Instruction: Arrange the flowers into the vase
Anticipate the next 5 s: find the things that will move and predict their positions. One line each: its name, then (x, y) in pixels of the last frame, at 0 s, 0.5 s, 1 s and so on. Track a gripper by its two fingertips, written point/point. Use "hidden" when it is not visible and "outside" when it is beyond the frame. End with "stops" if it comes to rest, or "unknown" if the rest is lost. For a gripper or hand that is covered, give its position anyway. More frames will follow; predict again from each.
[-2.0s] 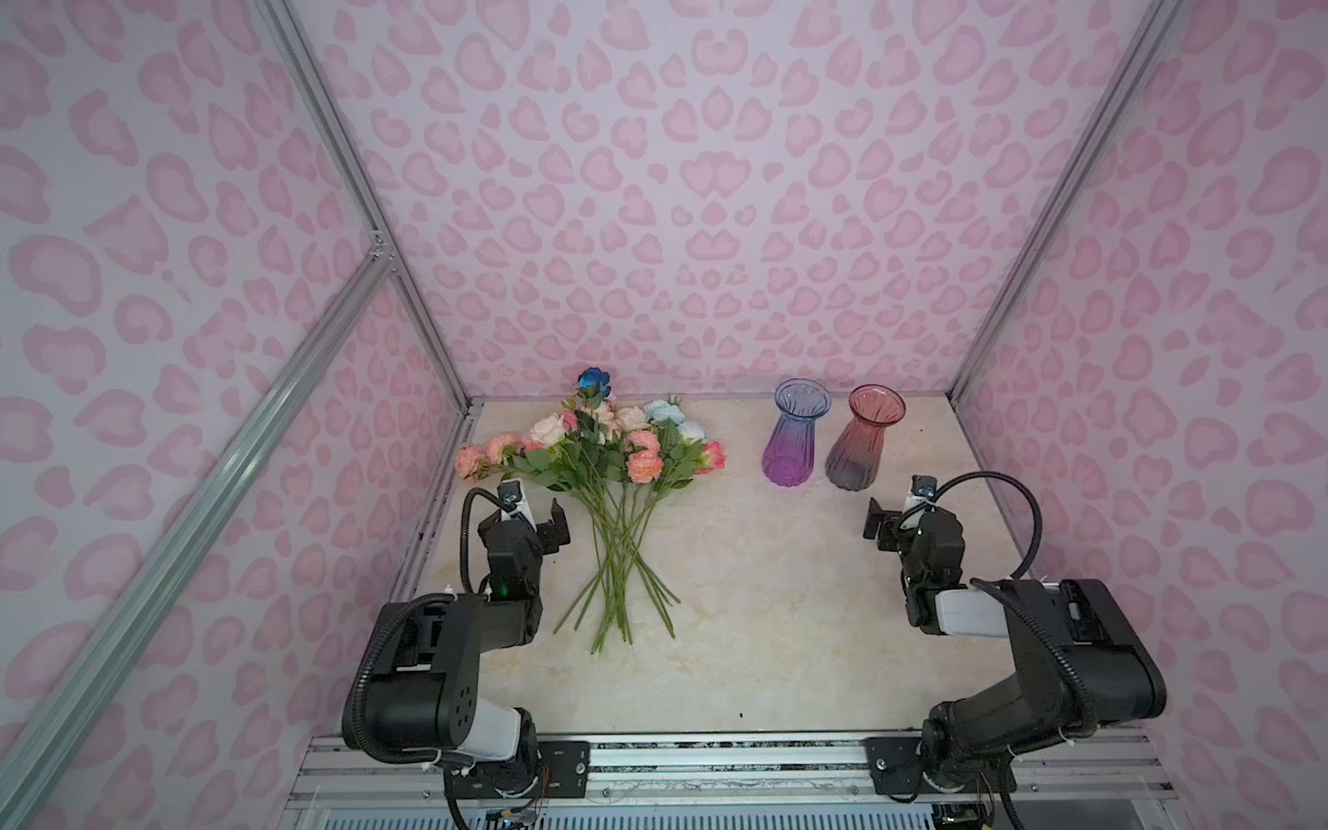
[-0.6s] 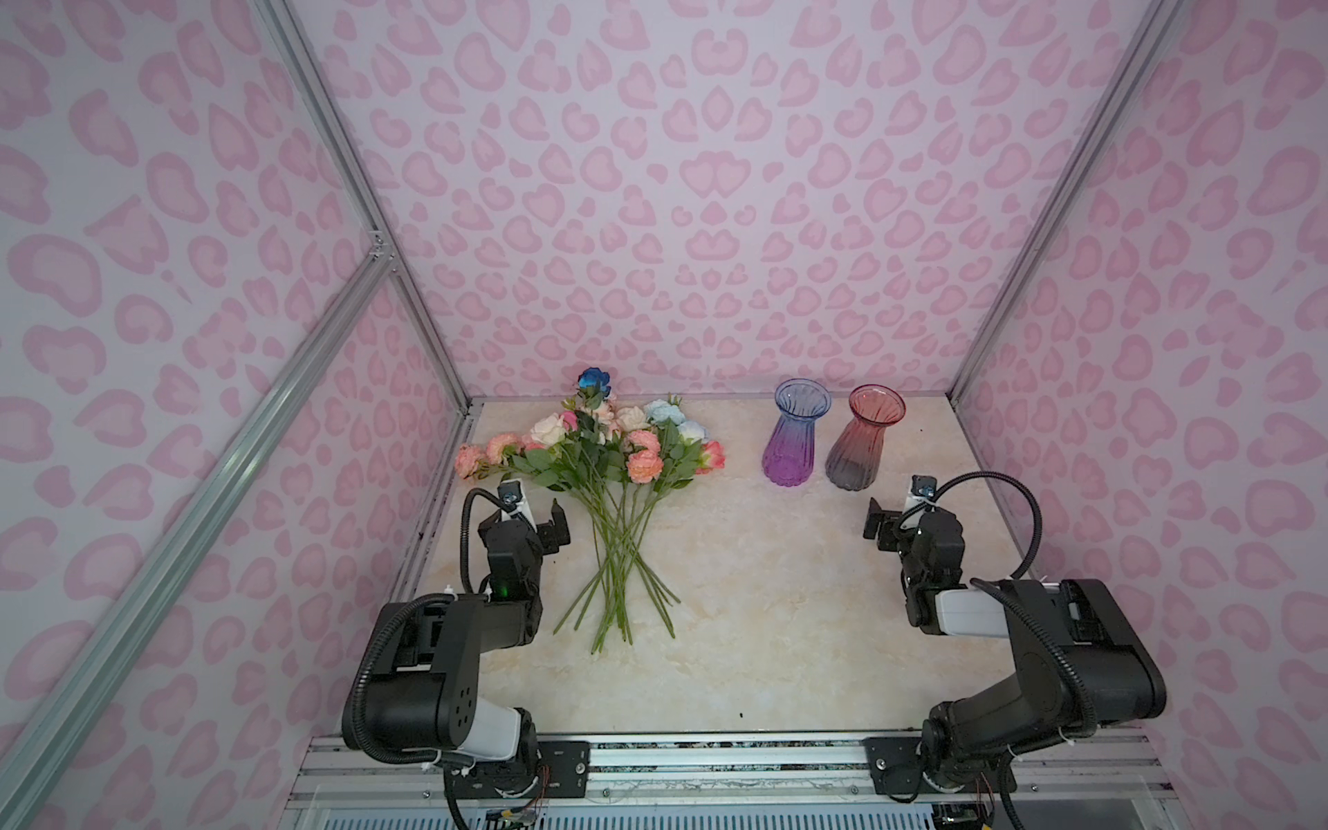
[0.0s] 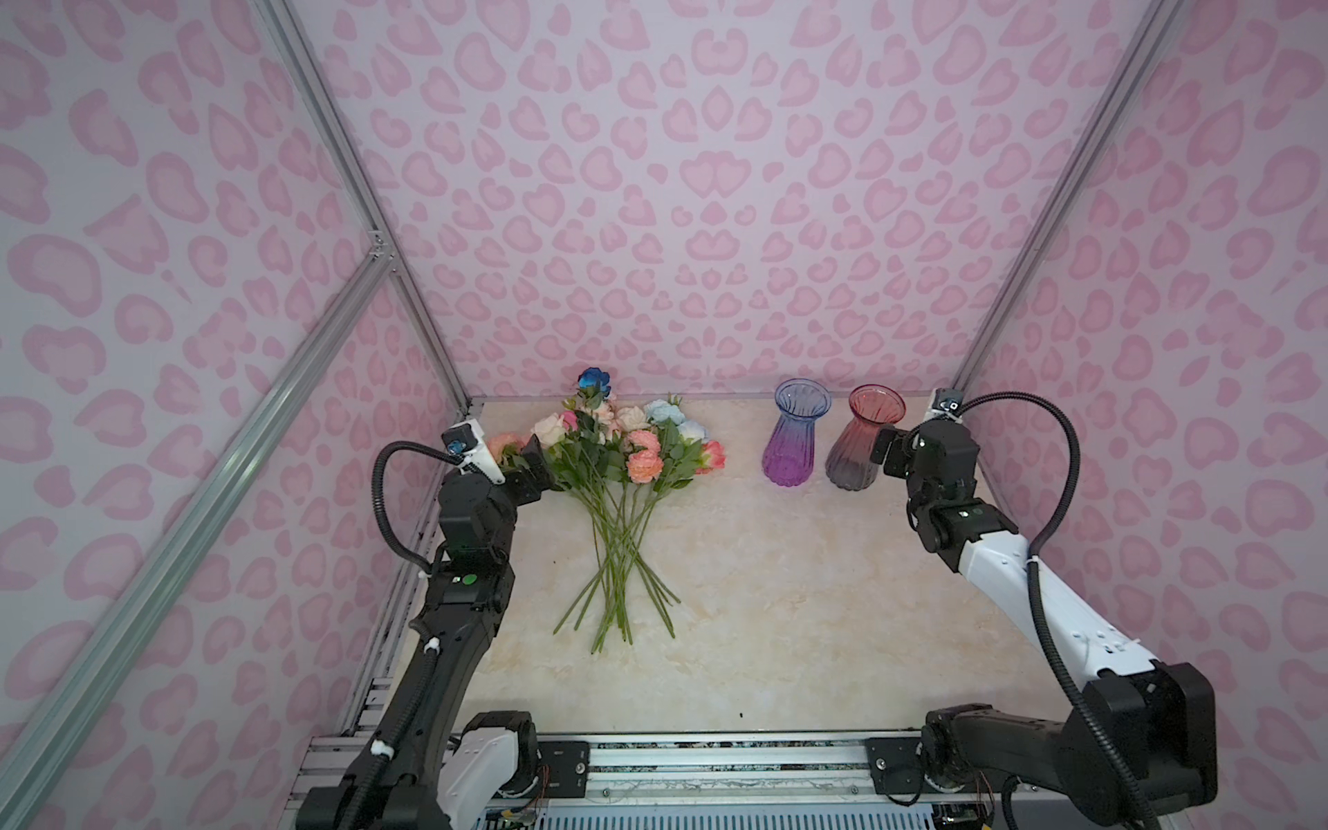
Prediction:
red glass vase: (863, 438) (863, 438) (863, 438) (863, 438) (863, 438) (863, 437) (862, 437) (869, 441) (875, 446) (856, 483) (777, 528)
robot's left gripper: (480, 454)/(536, 439) (504, 493)/(538, 467) (576, 516)/(603, 500) (582, 516)/(609, 503) (585, 521)/(611, 508) (580, 521)/(606, 507) (577, 523)/(603, 508) (576, 522)/(603, 508) (576, 521)/(603, 506) stops
robot's right gripper: (889, 427)/(950, 440) (916, 423)/(947, 438) (917, 408)/(949, 423) (901, 404)/(925, 416) (893, 408)/(912, 418) (892, 410)/(903, 416) (889, 409)/(893, 412) (893, 414)/(898, 417) (900, 423)/(904, 426) (885, 459)/(889, 462) (799, 502)/(803, 504)

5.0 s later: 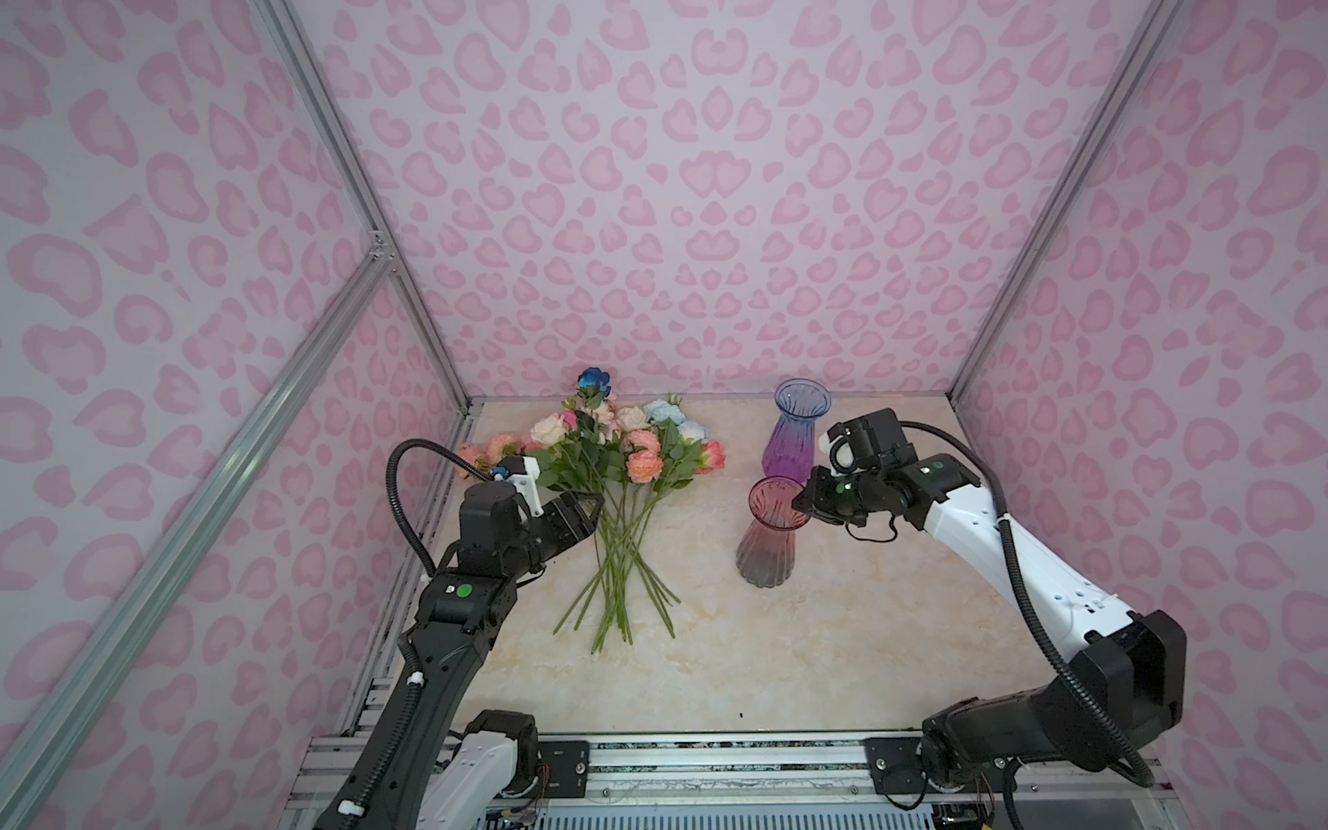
red glass vase: (772, 531) (743, 521) stops
coral pink rose: (654, 515) (654, 515) (654, 515) (654, 515) (654, 515) (654, 515) (653, 510) (652, 500) (656, 477) (662, 442) (660, 341)
robot's left gripper: (576, 513)/(602, 497) (586, 516)/(609, 500) (592, 513)/(618, 499) (601, 496)/(613, 489) (637, 495)/(651, 495) (640, 509)/(651, 511) (639, 508)/(647, 510) (642, 507)/(644, 507) (650, 487)/(652, 487) (652, 468)/(654, 468) (655, 393)/(657, 394)
robot's right gripper: (795, 503)/(799, 504) (763, 490)/(769, 492) (758, 470)/(773, 474) (817, 477)/(836, 477) (830, 496)/(848, 497) (829, 493)/(847, 494) (826, 493)/(843, 495) (828, 486)/(845, 488) (831, 485)/(848, 487) (826, 484)/(843, 486) (820, 479)/(836, 481)

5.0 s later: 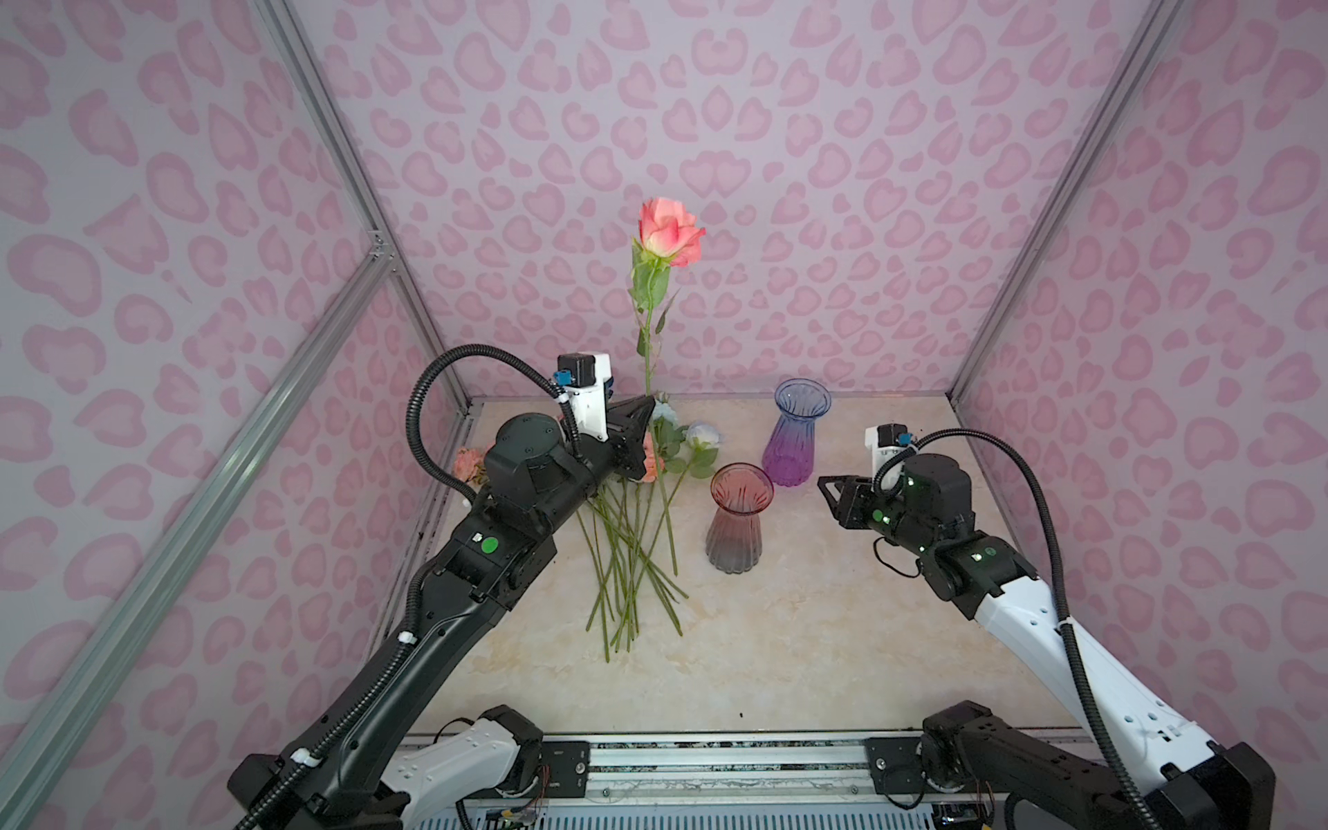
coral pink rose: (658, 349) (693, 241) (709, 314) (725, 386) (739, 407) (757, 407) stops
robot's left gripper: (651, 398)/(653, 399) (698, 317)/(701, 318) (714, 374)/(717, 375) (727, 411)/(731, 413) (709, 440)/(717, 442) (616, 490)/(635, 488) (638, 507)/(643, 507) (667, 498)/(673, 498) stops
robot's right gripper: (820, 480)/(836, 481) (811, 477)/(830, 477) (810, 493)/(834, 490) stops

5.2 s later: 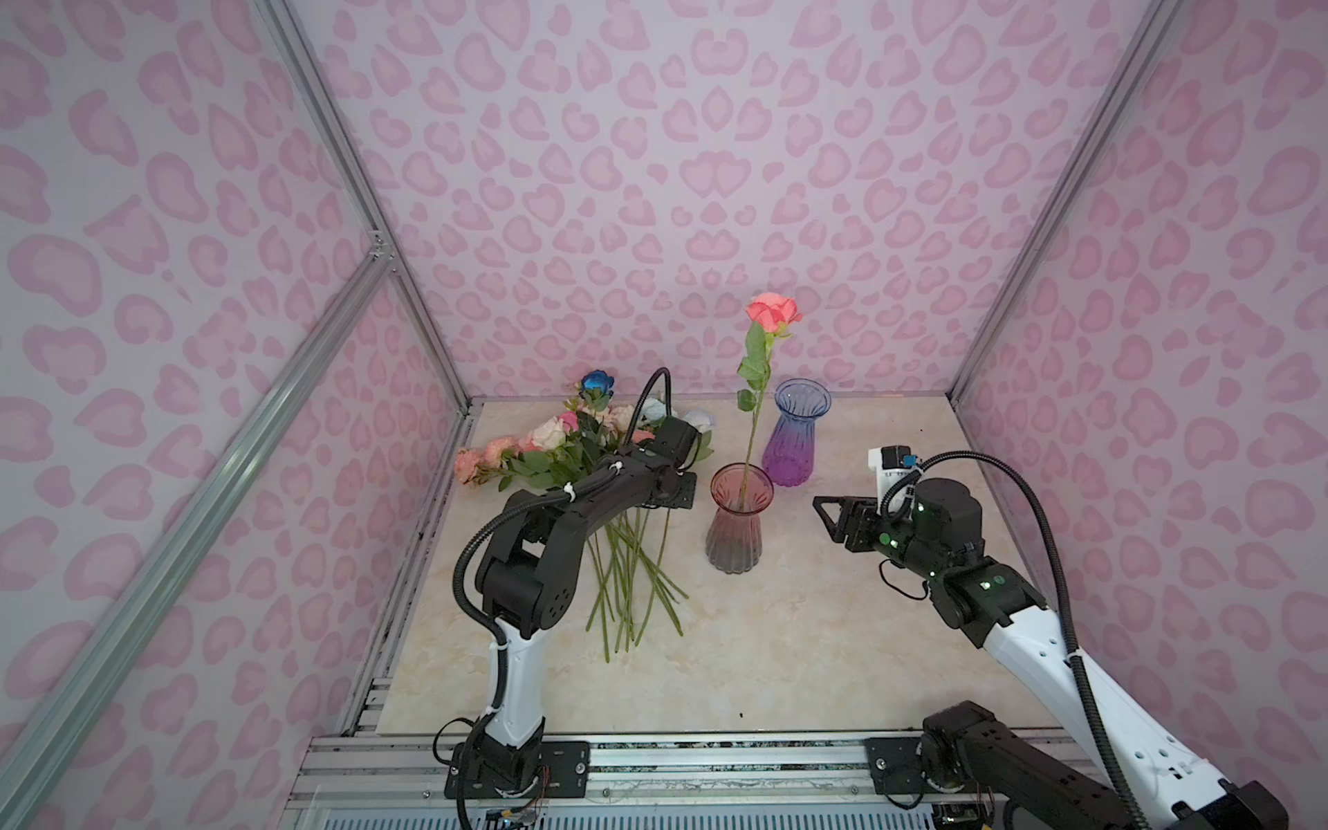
pale blue rose: (672, 498) (652, 431) (594, 362) (612, 268) (686, 341) (710, 386) (718, 407) stops
robot's left gripper: (674, 493)/(676, 493) (649, 435)/(652, 436) (608, 375)/(611, 375) (636, 292)/(639, 292) (699, 356)/(702, 356) (720, 420)/(724, 421) (707, 442)/(738, 450) (634, 476)/(671, 478) (629, 504)/(641, 502) stops
robot's right gripper: (815, 500)/(841, 501) (820, 500)/(847, 501) (811, 501)/(835, 502) (814, 499)/(838, 500) (816, 505)/(840, 505) (813, 513)/(838, 514) (810, 513)/(834, 515) (804, 508)/(828, 508) (772, 532)/(796, 526) (796, 530)/(822, 527) (797, 529)/(823, 527)

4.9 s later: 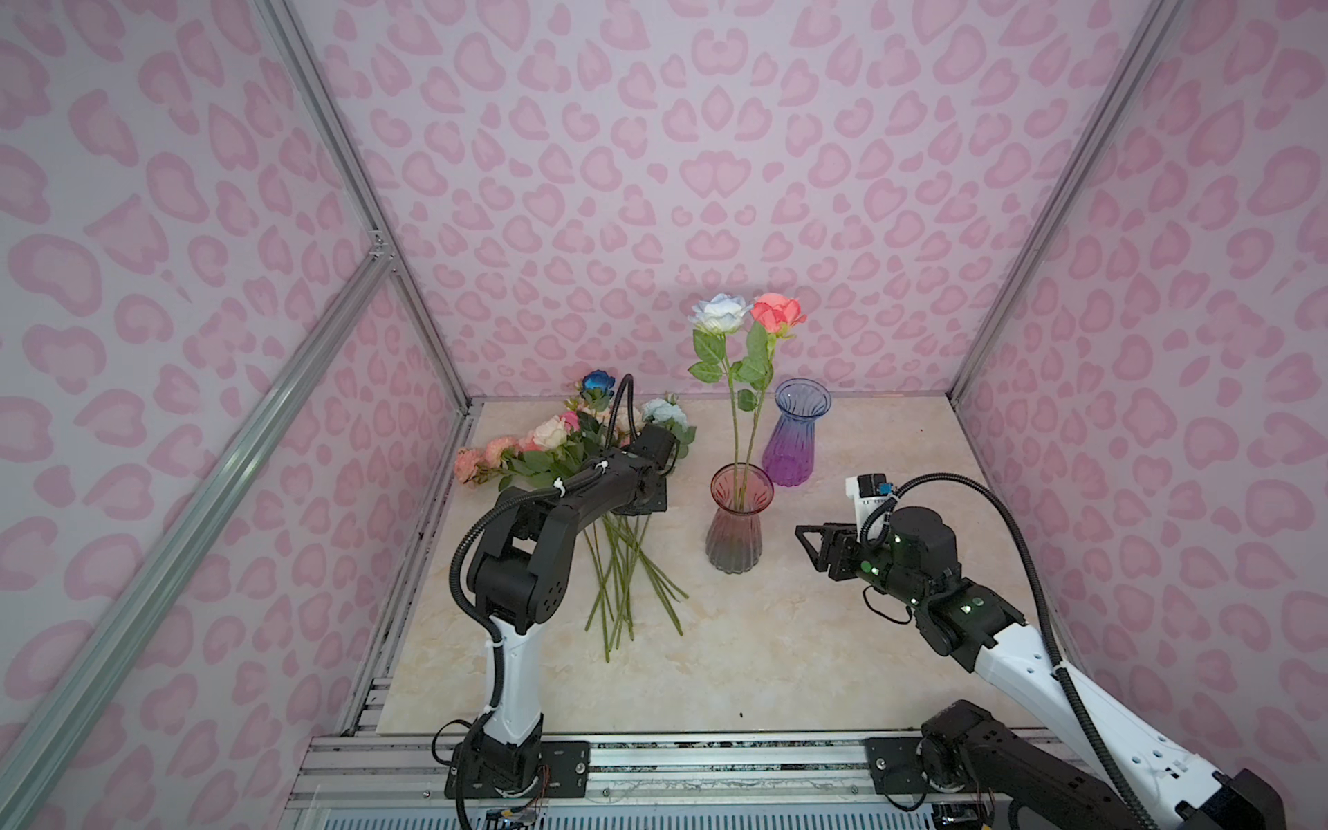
peach flower spray: (635, 504) (635, 500) (631, 469) (615, 425) (592, 373) (609, 308) (668, 358) (698, 399) (714, 423) stops
robot's left gripper: (638, 503)/(641, 503) (641, 505)/(642, 505) (643, 462)/(646, 461) (617, 451)/(620, 451) (610, 386)/(613, 387) (649, 318)/(652, 318) (688, 367)/(691, 367) (717, 413)/(723, 413) (713, 434)/(732, 437) (647, 469)/(679, 472) (618, 494)/(639, 491)

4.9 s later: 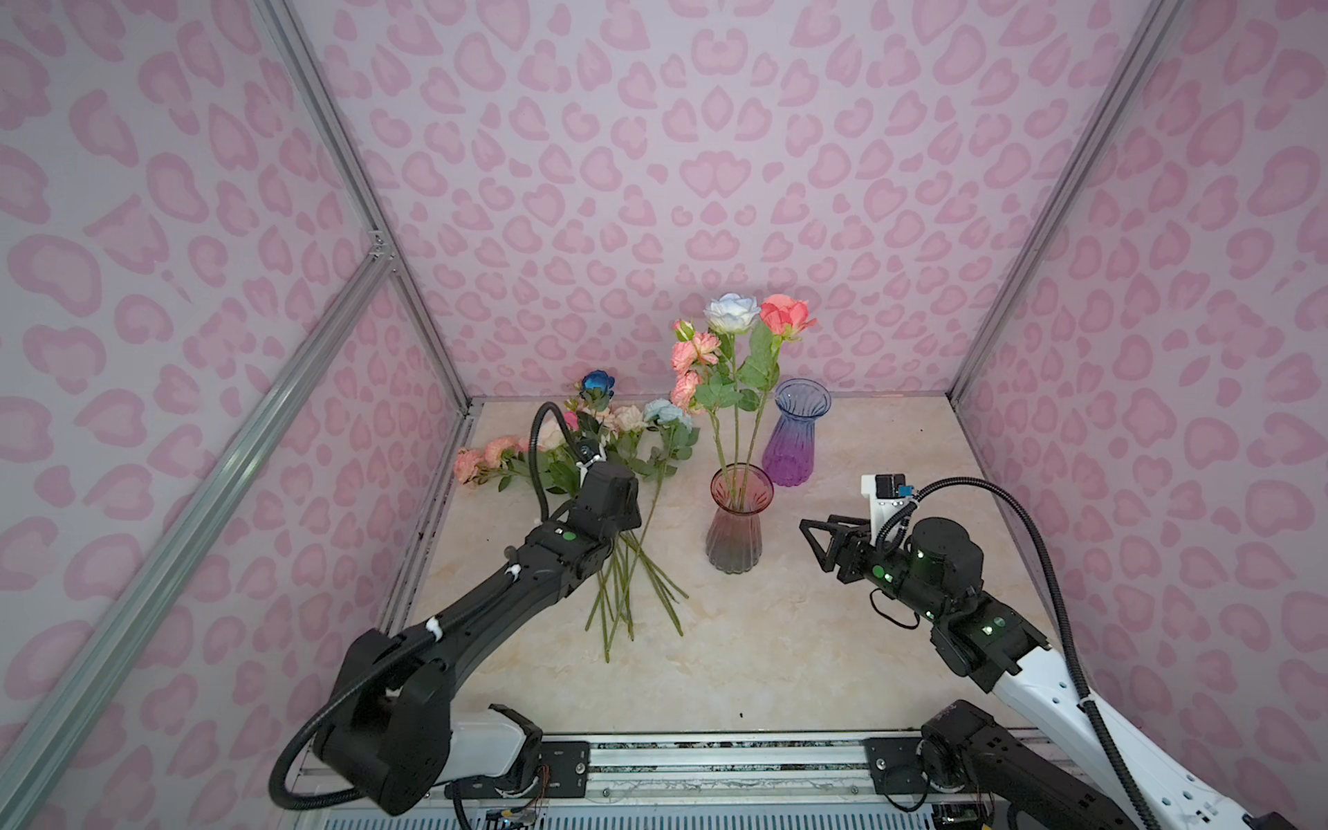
light blue peony spray: (654, 490) (654, 490) (654, 490) (654, 487) (625, 480) (574, 452) (529, 349) (543, 246) (639, 248) (754, 309) (780, 365)
robot's left gripper: (604, 495)/(626, 491) (645, 490)/(662, 489) (655, 494)/(660, 494) (663, 476)/(665, 476) (634, 477)/(637, 476) (576, 468)/(579, 467) (568, 399)/(571, 399) (598, 305)/(602, 306) (685, 312)/(688, 313) (762, 362)/(766, 364) (765, 431)/(771, 434)

